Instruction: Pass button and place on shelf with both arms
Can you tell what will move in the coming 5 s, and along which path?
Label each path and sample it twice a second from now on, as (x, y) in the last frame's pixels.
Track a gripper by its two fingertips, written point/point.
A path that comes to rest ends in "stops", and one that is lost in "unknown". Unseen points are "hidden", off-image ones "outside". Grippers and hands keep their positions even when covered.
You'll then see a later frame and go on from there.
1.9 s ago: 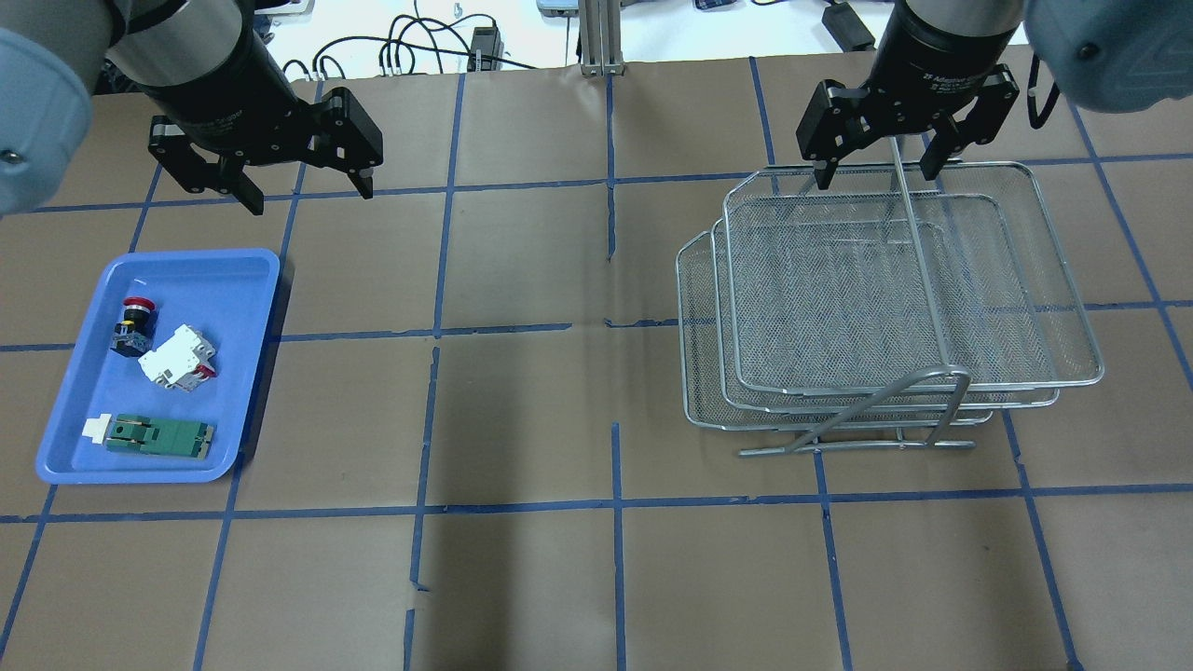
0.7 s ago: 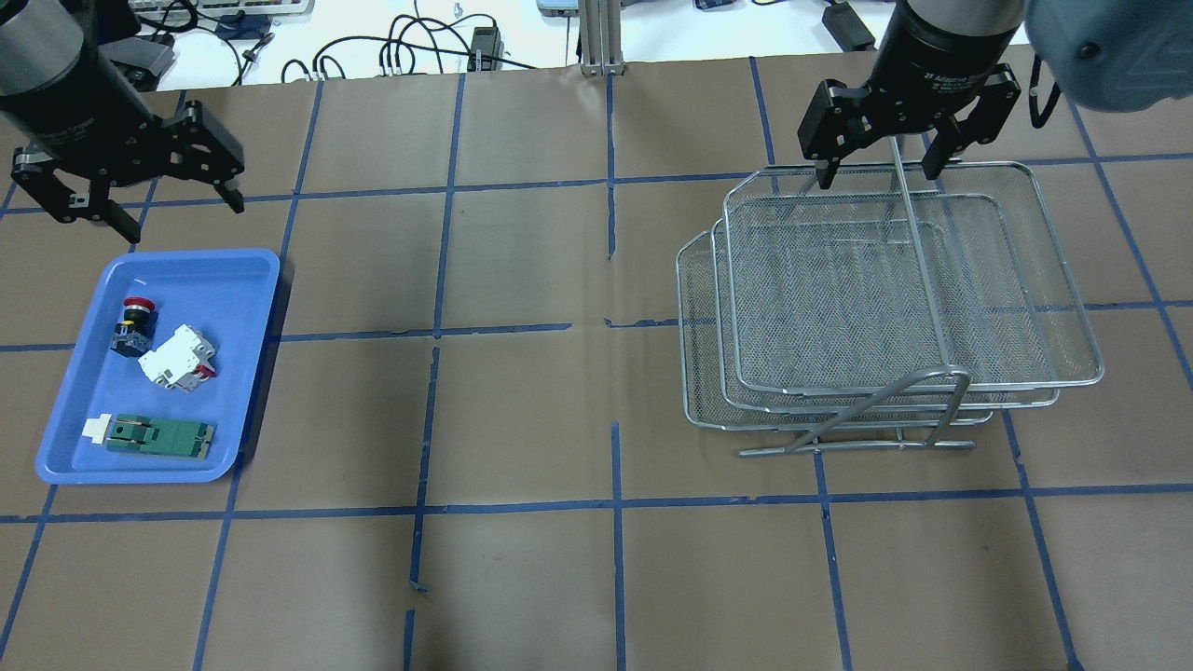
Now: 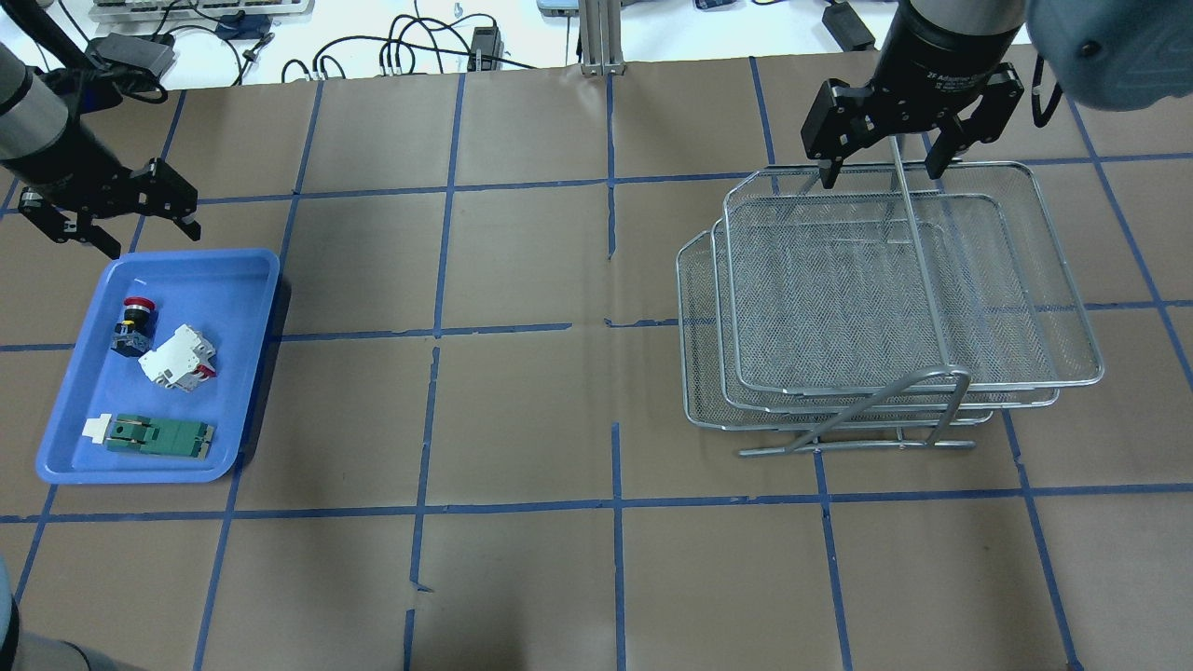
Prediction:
red-capped push button: (132, 326) (132, 326) (132, 326) (132, 326) (133, 326) (136, 323) (147, 273) (287, 211) (457, 188) (654, 208) (741, 254)
sliding wire mesh shelf tray: (906, 280) (906, 280) (906, 280) (906, 280) (906, 280) (906, 280) (903, 280) (890, 280) (858, 280) (814, 283) (798, 283)
robot's left gripper: (120, 251)/(195, 234) (104, 253)/(171, 242) (110, 290)/(169, 282) (123, 324)/(179, 317) (124, 332)/(166, 327) (129, 327)/(150, 325) (122, 268)/(144, 267) (246, 195)/(270, 197) (454, 177)/(476, 189) (644, 201)/(658, 224) (757, 255)/(762, 282)
robot's right gripper: (831, 177)/(927, 171) (859, 170)/(955, 165) (920, 162)/(1017, 156) (1071, 175)/(1167, 166) (1147, 235)/outside (1125, 282)/outside (1096, 307)/(1172, 308) (1063, 298)/(1138, 312) (1011, 280)/(1086, 301) (969, 271)/(1045, 295) (948, 263)/(1023, 290)

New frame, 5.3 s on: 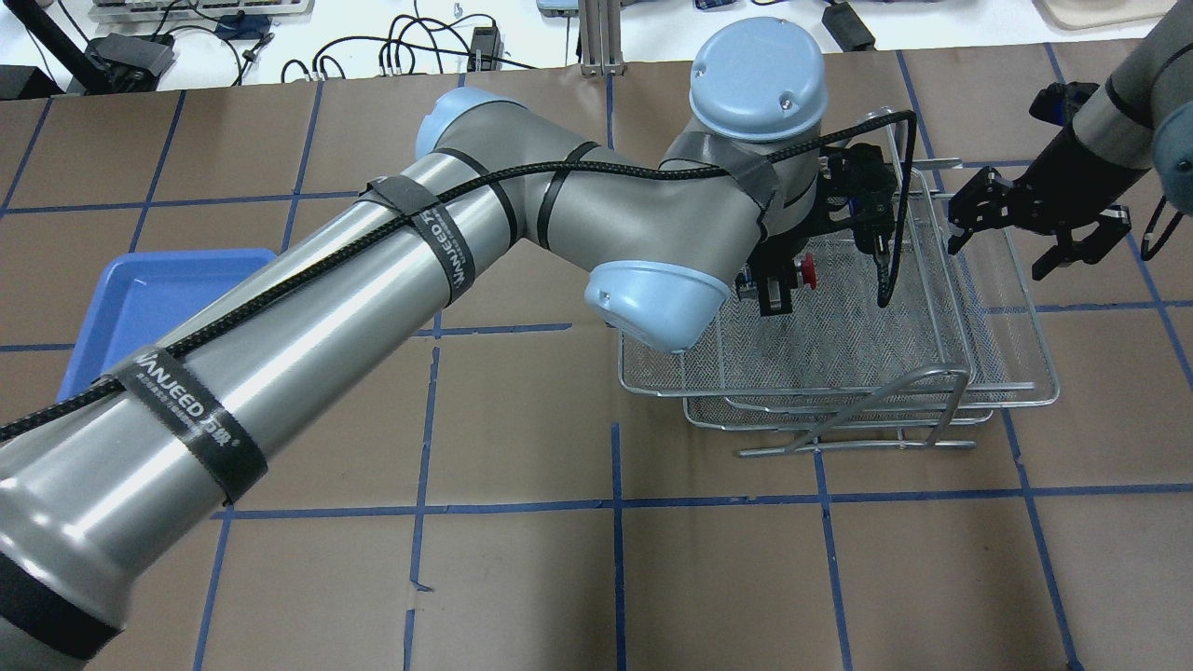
red-capped push button: (777, 278) (780, 272) (783, 267) (785, 265) (785, 265) (785, 265) (802, 265) (838, 265) (879, 265) (892, 264) (904, 263)
sliding wire mesh shelf tray: (792, 283) (792, 283) (792, 283) (792, 283) (792, 283) (792, 283) (810, 282) (845, 281) (887, 280) (899, 280) (910, 280)
robot's left gripper: (768, 264)/(771, 292) (757, 210)/(769, 285) (555, 109)/(591, 185) (252, 103)/(327, 138) (181, 141)/(279, 117) (242, 141)/(346, 120) (245, 144)/(349, 123) (240, 149)/(344, 125) (219, 138)/(324, 112) stops
robot's right gripper: (956, 247)/(1032, 272) (1001, 194)/(1086, 207) (960, 188)/(1046, 194) (932, 213)/(1015, 216) (930, 249)/(1009, 258) (922, 275)/(999, 284) (939, 281)/(1019, 286) (975, 274)/(1059, 273) (1037, 277)/(1123, 277) (1059, 255)/(1146, 254) (1046, 192)/(1139, 187)

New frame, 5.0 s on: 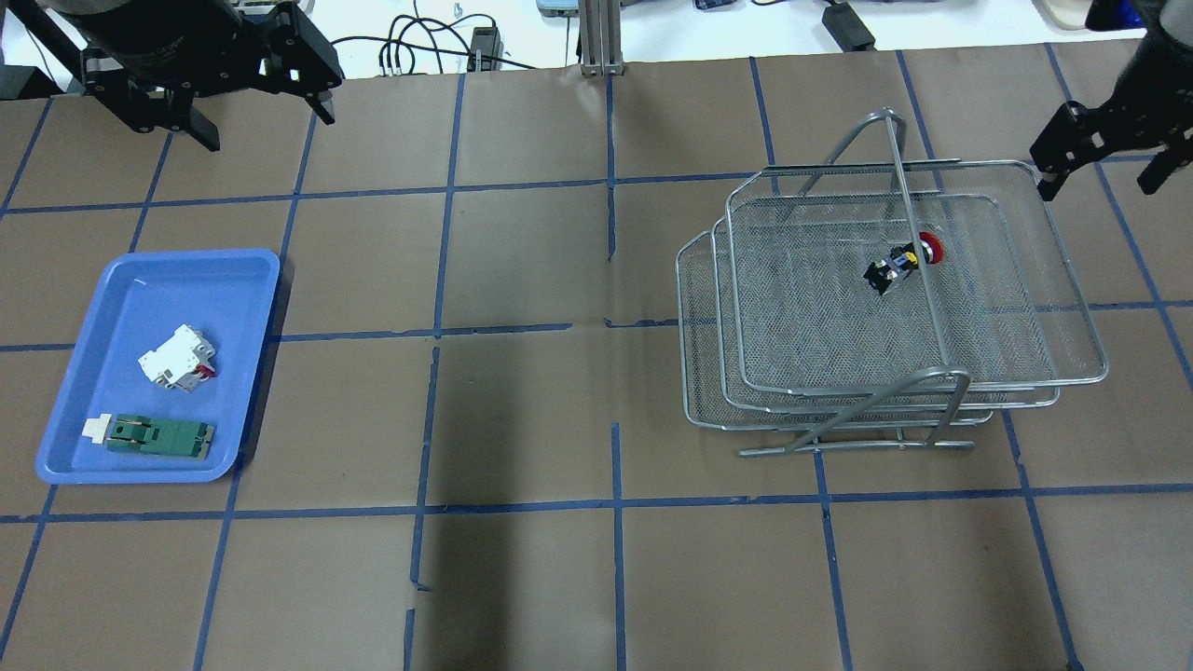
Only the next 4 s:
robot's left gripper: (221, 140)/(325, 115) (210, 137)/(318, 111) (209, 152)/(316, 127) (209, 159)/(315, 134) (209, 163)/(316, 138) (219, 171)/(325, 147) (227, 173)/(331, 150) (224, 179)/(329, 157) (226, 183)/(331, 160)
robot's right gripper: (1049, 195)/(1142, 191) (944, 149)/(1042, 141) (842, 163)/(941, 161) (828, 159)/(926, 161) (825, 158)/(923, 161) (825, 158)/(923, 161) (823, 158)/(920, 160) (825, 161)/(923, 162) (827, 183)/(924, 184)

